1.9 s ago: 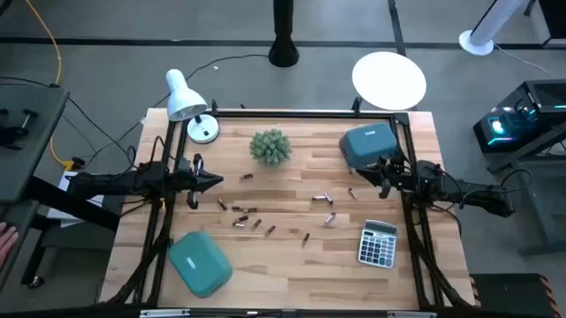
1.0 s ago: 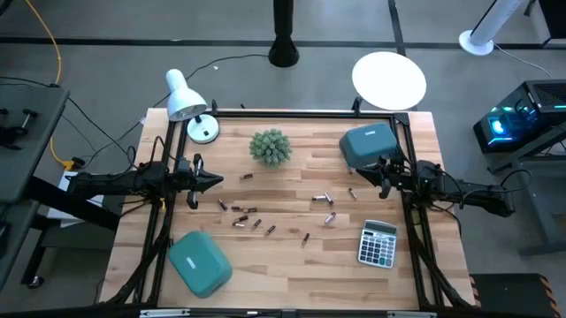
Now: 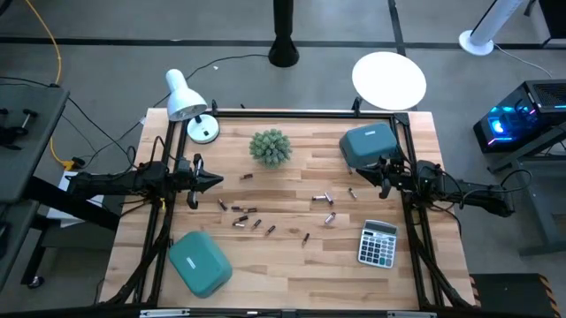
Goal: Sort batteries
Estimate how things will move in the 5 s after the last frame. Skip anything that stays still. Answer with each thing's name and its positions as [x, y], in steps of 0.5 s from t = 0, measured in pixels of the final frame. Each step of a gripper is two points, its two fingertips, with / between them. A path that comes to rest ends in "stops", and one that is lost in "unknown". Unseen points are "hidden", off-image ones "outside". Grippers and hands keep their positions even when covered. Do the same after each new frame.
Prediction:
green plastic bin: [201, 263] [201, 263] [201, 263] [201, 263] [201, 263] [201, 263] [202, 263] [238, 246] [269, 232] [281, 227] [288, 228]
black battery 3: [237, 208] [237, 208] [237, 208] [237, 208] [237, 208] [237, 208] [237, 208] [237, 206] [235, 189] [234, 180] [234, 180]
black battery 4: [250, 210] [250, 210] [250, 210] [250, 210] [250, 210] [250, 210] [250, 210] [251, 208] [264, 184] [256, 172] [246, 172]
black battery 5: [241, 219] [241, 219] [241, 219] [241, 219] [241, 219] [241, 219] [241, 219] hidden [172, 242] stops
black battery 7: [256, 224] [256, 224] [256, 224] [256, 224] [256, 224] [256, 224] [256, 224] [261, 221] hidden hidden [333, 213]
black battery 8: [270, 231] [270, 231] [270, 231] [270, 231] [270, 231] [270, 231] [270, 231] [270, 231] hidden [339, 233] [349, 234]
robot's left gripper: [223, 180]/[223, 180] [223, 180]/[223, 180] [215, 142]/[215, 142] [275, 160]/[275, 160] [247, 237]/[247, 237] [184, 270]/[184, 270] [162, 276]/[162, 276] [211, 253]/[211, 253] [251, 229]/[251, 229] [259, 228]/[259, 228] [270, 226]/[270, 226]
robot's right gripper: [356, 169]/[356, 169] [356, 169]/[356, 169] [356, 169]/[356, 169] [365, 154]/[365, 154] [358, 155]/[358, 155] [315, 169]/[315, 169] [316, 166]/[316, 166] [318, 182]/[318, 182] [310, 212]/[310, 212] [301, 225]/[301, 225] [304, 222]/[304, 222]

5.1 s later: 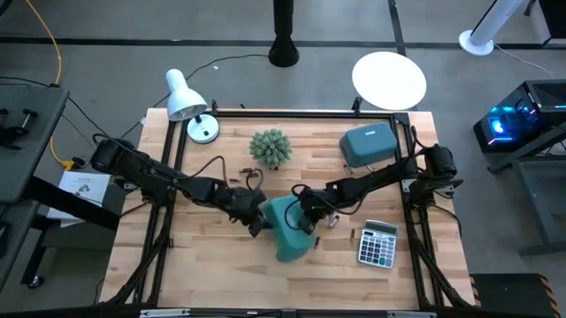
green plastic bin: [290, 228] [264, 216] [264, 216] [266, 212] [264, 201] stops
black battery 1: hidden [222, 204] hidden hidden [222, 204] hidden hidden hidden hidden [270, 206] [276, 208]
robot's left gripper: [273, 225]/[273, 225] [280, 192]/[280, 192] [248, 205]/[248, 205] [284, 203]/[284, 203] [268, 203]/[268, 203] [227, 206]/[227, 211] [226, 200]/[221, 211] [222, 208]/[221, 210] [246, 196]/[246, 198] [244, 192]/[247, 203] [181, 238]/[193, 242]
robot's right gripper: [303, 218]/[303, 218] [286, 210]/[286, 210] [299, 187]/[299, 187] [301, 177]/[301, 177] stops

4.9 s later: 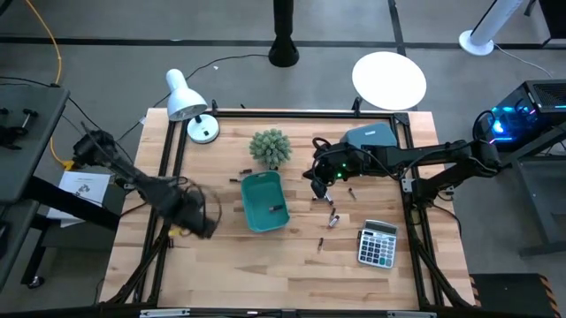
black battery 5: [172, 242] hidden hidden hidden hidden hidden hidden hidden [264, 190] stops
robot's left gripper: [186, 226]/[198, 230] [168, 244]/[180, 246] [166, 240]/[178, 239] [174, 235]/[185, 238] [193, 238]/[203, 243] [183, 233]/[195, 232] [194, 230]/[198, 229] [232, 192]/[234, 192] [258, 179]/[263, 186] [232, 166]/[237, 176] [230, 173]/[229, 184]

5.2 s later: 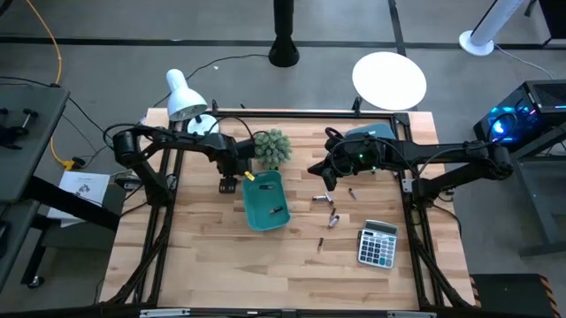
black battery 4: hidden hidden hidden [246, 171] [246, 171] [246, 171] hidden hidden hidden [265, 198] [270, 201]
robot's left gripper: [231, 175]/[230, 185] [228, 160]/[229, 160] [252, 191]/[252, 191] [241, 163]/[243, 168] [244, 163]/[247, 169] [245, 164]/[246, 171] [243, 171]/[245, 174] [242, 157]/[243, 158] [256, 189]/[256, 192] [218, 178]/[226, 187] [177, 204]/[188, 208]

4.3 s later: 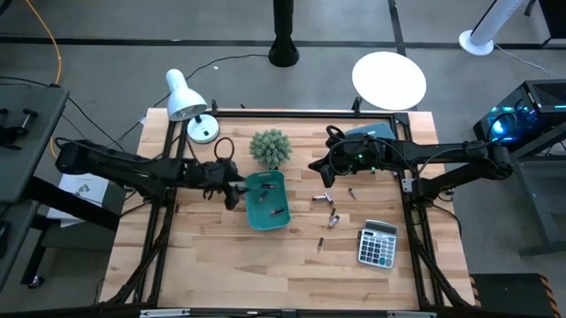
black battery 4: [263, 196] [268, 200] [273, 204] [277, 207] [278, 207] stops
robot's left gripper: [244, 180]/[248, 190] [174, 200]/[185, 204] [190, 206]/[198, 214] [175, 198]/[175, 209] [171, 195]/[172, 205] [174, 202]/[175, 211] [183, 204]/[185, 213] [173, 206]/[175, 214] [172, 225]/[175, 233] [183, 241]/[183, 249] [185, 232]/[185, 241]

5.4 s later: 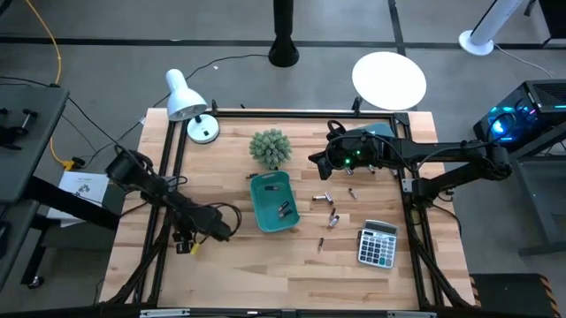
green plastic bin: [274, 201] [274, 201] [274, 201] [274, 201] [274, 201] [274, 201] [274, 201] [274, 201] [269, 203] [263, 206] [263, 206]
black battery 1: [286, 214] [286, 214] [286, 214] [286, 214] [286, 214] [286, 214] [286, 214] [286, 214] [278, 217] [269, 222] [269, 223]
black battery 4: [283, 207] [283, 207] [283, 207] [283, 207] [283, 207] [283, 207] [283, 207] [283, 207] [278, 210] [272, 214] [272, 215]
robot's left gripper: [171, 225]/[171, 235] [176, 227]/[177, 236] [187, 218]/[189, 227] [192, 221]/[199, 227] [194, 224]/[198, 230] [234, 208]/[235, 208] [277, 186]/[279, 189] [258, 179]/[261, 187] [234, 184]/[239, 190] [231, 170]/[237, 175] [235, 154]/[242, 158]
robot's right gripper: [309, 158]/[309, 158] [309, 158]/[309, 158] [309, 157]/[309, 157] [310, 159]/[310, 159] [310, 155]/[310, 155] [310, 159]/[310, 159] [313, 161]/[313, 161] [304, 174]/[304, 174] [296, 206]/[296, 206] [291, 214]/[291, 214] [288, 178]/[288, 178]

